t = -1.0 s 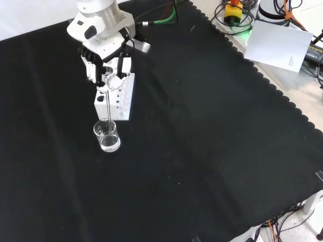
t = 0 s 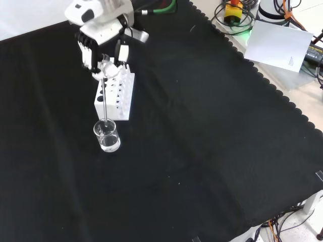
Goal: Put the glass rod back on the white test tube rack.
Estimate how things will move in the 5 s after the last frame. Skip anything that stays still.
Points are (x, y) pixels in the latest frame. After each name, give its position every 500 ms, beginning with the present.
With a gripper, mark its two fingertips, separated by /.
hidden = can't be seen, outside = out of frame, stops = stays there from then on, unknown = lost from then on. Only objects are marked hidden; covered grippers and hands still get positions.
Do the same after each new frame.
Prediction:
glass rod: (104, 95) (98, 81) (92, 68) (88, 61) (91, 58) (94, 56) (95, 58) (94, 63) (94, 65) (96, 66) (100, 72)
black and white robot gripper: (99, 77)/(107, 75) (94, 61)/(101, 60) (88, 46)/(96, 44) (84, 38)/(91, 38) (86, 35)/(94, 36) (90, 33)/(97, 33) (91, 37)/(98, 37) (90, 42)/(97, 41) (89, 44)/(96, 44) (92, 45)/(99, 45) (95, 53)/(102, 51)

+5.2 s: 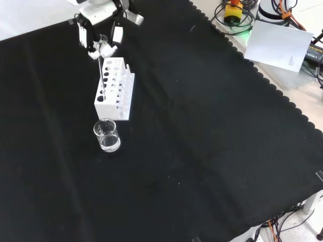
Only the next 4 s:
glass rod: (101, 75) (101, 83) (100, 85) (101, 82) stops
black and white robot gripper: (96, 56)/(103, 54) (95, 66)/(102, 64) (94, 69)/(101, 67) (95, 66)/(102, 64) (98, 65)/(105, 63) (98, 67)/(105, 65) (99, 67)/(109, 65) (91, 65)/(113, 62) (90, 61)/(113, 57)

